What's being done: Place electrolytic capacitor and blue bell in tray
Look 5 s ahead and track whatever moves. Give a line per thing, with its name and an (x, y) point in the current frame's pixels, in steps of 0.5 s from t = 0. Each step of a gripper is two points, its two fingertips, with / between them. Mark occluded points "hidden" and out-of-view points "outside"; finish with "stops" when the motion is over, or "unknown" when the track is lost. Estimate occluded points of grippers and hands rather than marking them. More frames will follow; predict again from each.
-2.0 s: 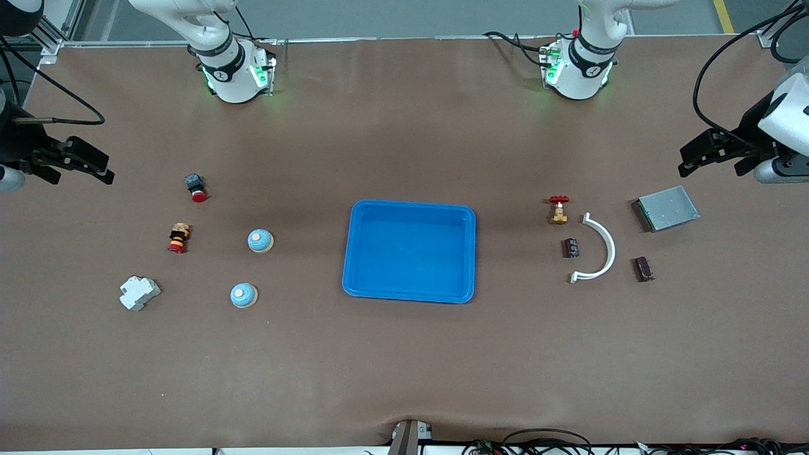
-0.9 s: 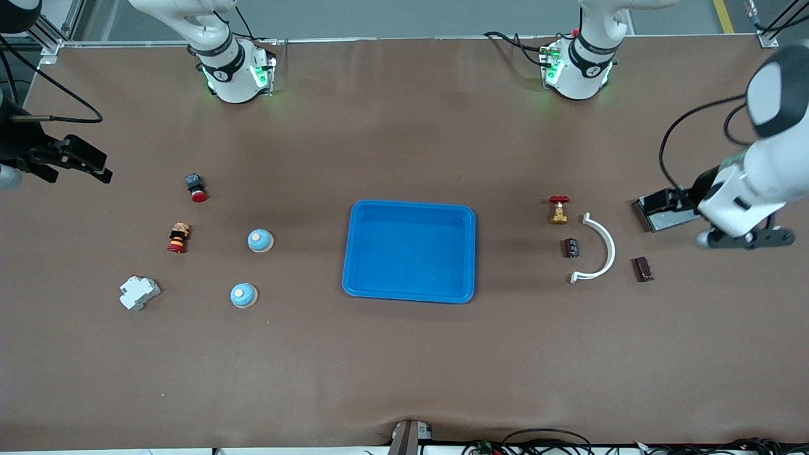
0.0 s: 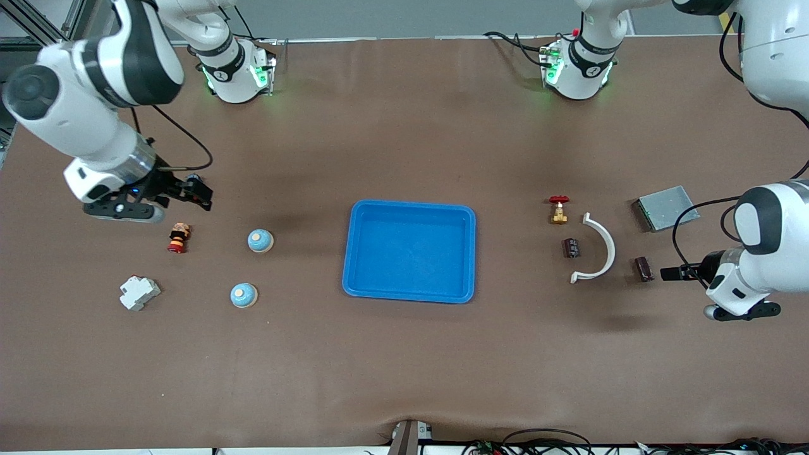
blue bell: (259, 240) (259, 240) (259, 240) (259, 240) (261, 241) (263, 241) (265, 242) (273, 242) (305, 238) (354, 221) (383, 218)
dark electrolytic capacitor: (643, 268) (643, 268) (643, 268) (643, 268) (643, 268) (643, 268) (643, 268) (646, 269) (656, 272) (632, 272) (540, 258)
robot's left gripper: (664, 273)/(700, 268) (646, 282)/(680, 272) (633, 281)/(664, 269) (632, 272)/(663, 261) (631, 268)/(663, 259) (628, 267)/(660, 258) (631, 266)/(654, 260) (637, 265)/(647, 262) (652, 267)/(663, 264) (628, 268)/(639, 262) (532, 248)/(542, 240)
robot's right gripper: (170, 205)/(209, 207) (200, 225)/(235, 228) (215, 235)/(249, 237) (232, 239)/(263, 240) (244, 238)/(275, 240) (254, 238)/(284, 240) (254, 240)/(282, 242) (263, 241)/(285, 242) (299, 233)/(321, 237) (343, 216)/(365, 221) (370, 213)/(391, 220)

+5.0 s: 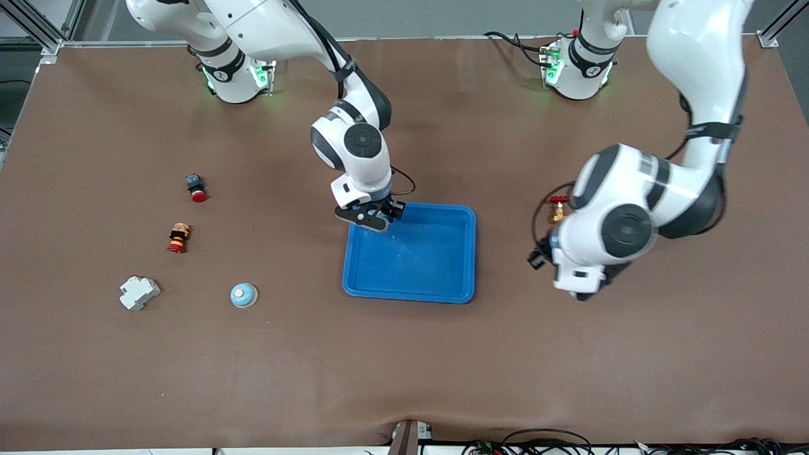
blue bell: (383, 217) (382, 228) (379, 235) stops
dark electrolytic capacitor: (540, 258) hidden hidden hidden hidden hidden hidden (450, 224) stops
robot's left gripper: (540, 251)/(550, 243) (476, 230)/(485, 222) (455, 227)/(464, 220) (448, 224)/(457, 217) (444, 223)/(452, 216) (441, 225)/(453, 215) (435, 231)/(460, 210) (470, 224)/(504, 209) (550, 232)/(591, 223) (557, 242)/(595, 237) (561, 239)/(597, 238)
robot's right gripper: (369, 212)/(390, 219) (369, 222)/(391, 229) (369, 232)/(389, 240) (369, 237)/(389, 245) (369, 237)/(389, 245) (364, 233)/(393, 245) (354, 239)/(384, 254) (298, 257)/(332, 271) (265, 266)/(302, 274) (239, 275)/(276, 279) (225, 289)/(262, 291)

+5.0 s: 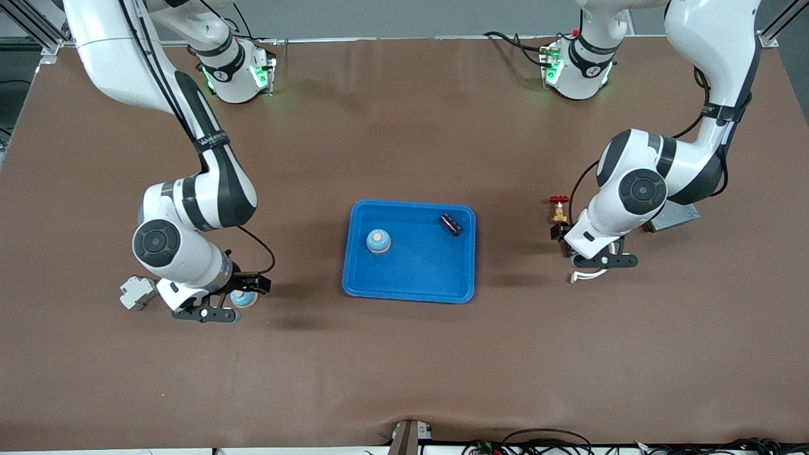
blue bell: (243, 294) (243, 294) (243, 294) (243, 294) (243, 294) (243, 294) (244, 294) (245, 293) (275, 287) (319, 277) (347, 265)
dark electrolytic capacitor: (571, 248) (571, 248) (571, 248) (571, 248) (570, 247) (569, 248) (571, 251) (572, 255) (547, 260) (488, 270) (458, 272)
robot's left gripper: (561, 238)/(597, 238) (566, 243)/(600, 241) (559, 248)/(591, 244) (555, 247)/(587, 243) (553, 247)/(585, 242) (558, 246)/(577, 244) (562, 248)/(573, 245) (569, 254)/(581, 250) (543, 258)/(553, 251) (482, 266)/(491, 256) (452, 272)/(460, 262)
robot's right gripper: (226, 288)/(262, 290) (211, 297)/(247, 297) (214, 300)/(247, 300) (216, 299)/(249, 299) (219, 297)/(252, 297) (219, 297)/(252, 296) (222, 295)/(255, 295) (232, 294)/(254, 295) (262, 285)/(284, 290) (311, 272)/(332, 280) (341, 255)/(361, 264)

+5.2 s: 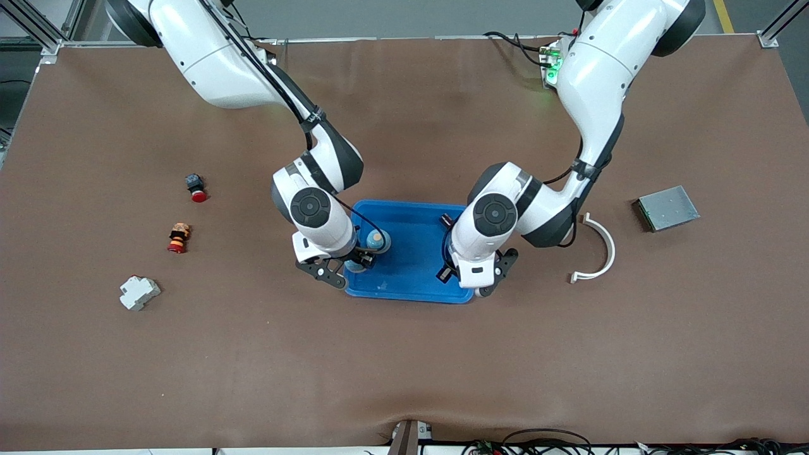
blue bell: (356, 260) (365, 265) (372, 267) stops
robot's left gripper: (447, 272)/(454, 262) (439, 273)/(446, 264) (441, 278)/(447, 268) (440, 279)/(447, 269) (438, 285)/(453, 264) (437, 291)/(456, 264) (454, 295)/(473, 267) (484, 284)/(510, 259) (521, 278)/(553, 258) (560, 251)/(597, 242) (602, 231)/(641, 226)
robot's right gripper: (346, 254)/(366, 264) (354, 259)/(374, 269) (363, 261)/(382, 271) (361, 263)/(380, 273) (362, 264)/(381, 274) (364, 264)/(383, 274) (359, 262)/(387, 276) (357, 263)/(385, 278) (333, 268)/(362, 286) (277, 285)/(312, 298) (223, 298)/(261, 308)

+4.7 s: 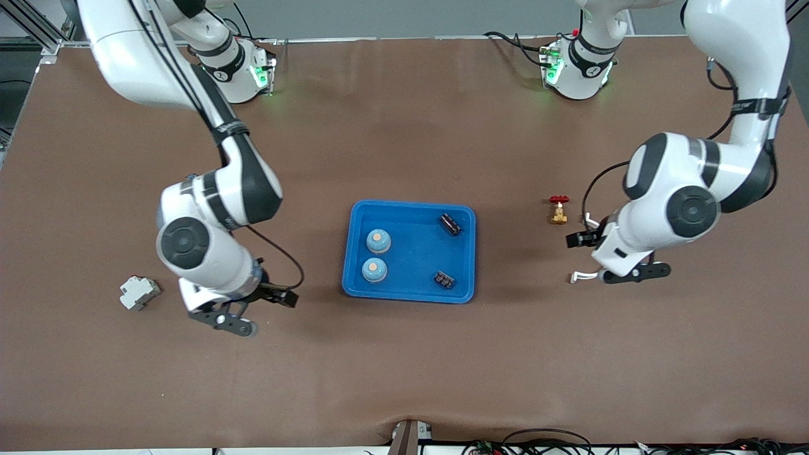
robot's left gripper: (576, 242)/(614, 236) (610, 225)/(649, 221) (624, 192)/(665, 186) (661, 161)/(709, 157) (677, 158)/(729, 156) (672, 164)/(723, 162) (666, 165)/(717, 165) (665, 165)/(715, 165) (671, 167)/(721, 167) (683, 168)/(733, 167) (670, 167)/(720, 167)
robot's right gripper: (252, 291)/(288, 303) (204, 296)/(242, 305) (128, 282)/(172, 282) (91, 260)/(139, 259) (57, 226)/(111, 226) (57, 204)/(109, 204) (56, 201)/(104, 203) (59, 197)/(106, 199) (60, 197)/(107, 199) (52, 194)/(99, 196) (48, 193)/(97, 195)

